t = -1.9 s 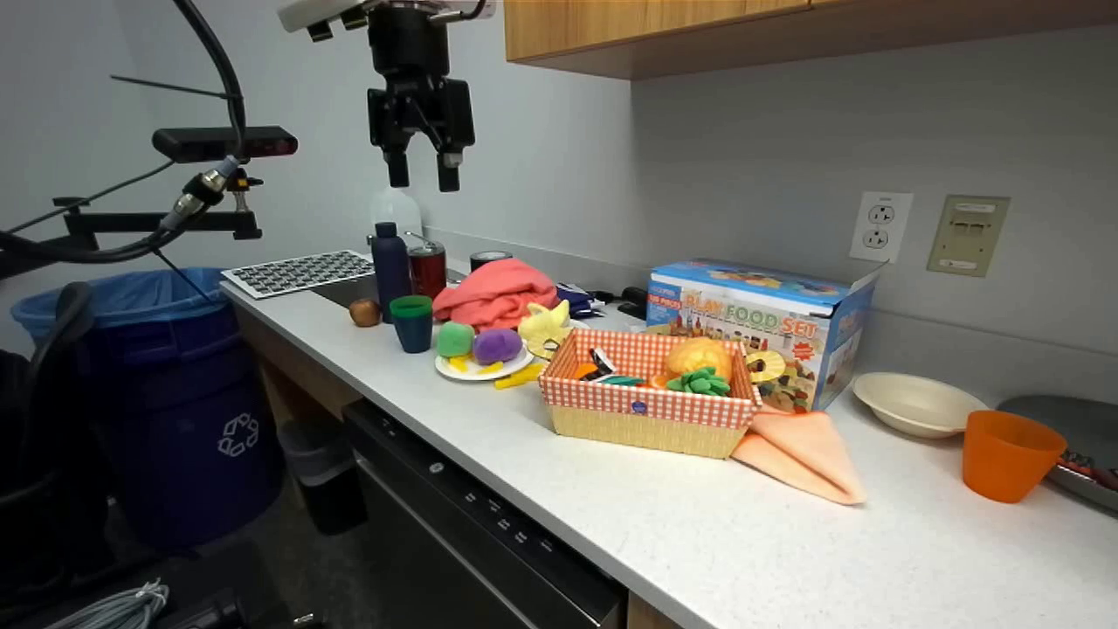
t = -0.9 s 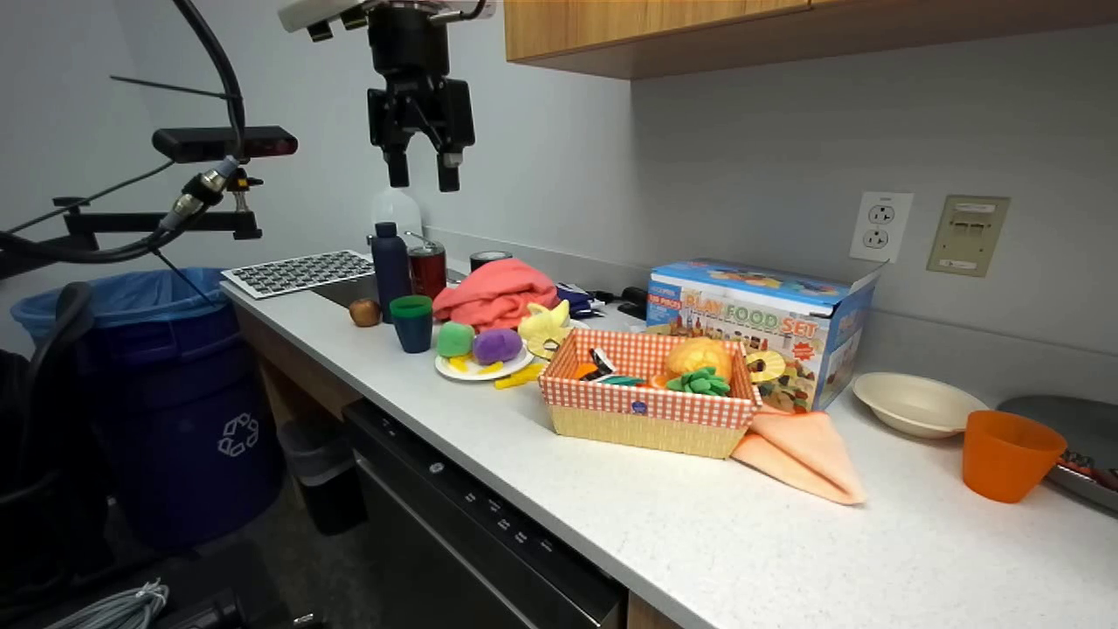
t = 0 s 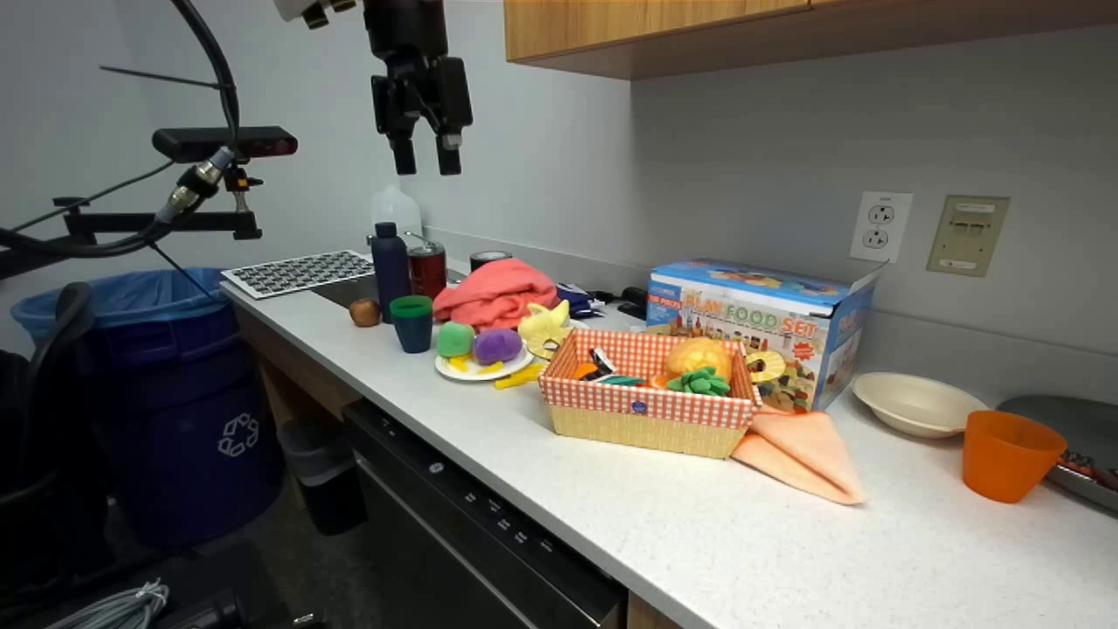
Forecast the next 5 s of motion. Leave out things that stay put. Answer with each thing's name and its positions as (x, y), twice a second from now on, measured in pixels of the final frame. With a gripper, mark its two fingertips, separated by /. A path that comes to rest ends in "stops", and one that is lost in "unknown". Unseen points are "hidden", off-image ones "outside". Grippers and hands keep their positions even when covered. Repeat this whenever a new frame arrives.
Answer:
gripper: (451, 174)/(410, 174) (440, 114)/(409, 131) (443, 112)/(412, 129) (558, 37)/(521, 75) outside/(611, 7) outside/(638, 1) outside outside outside outside outside

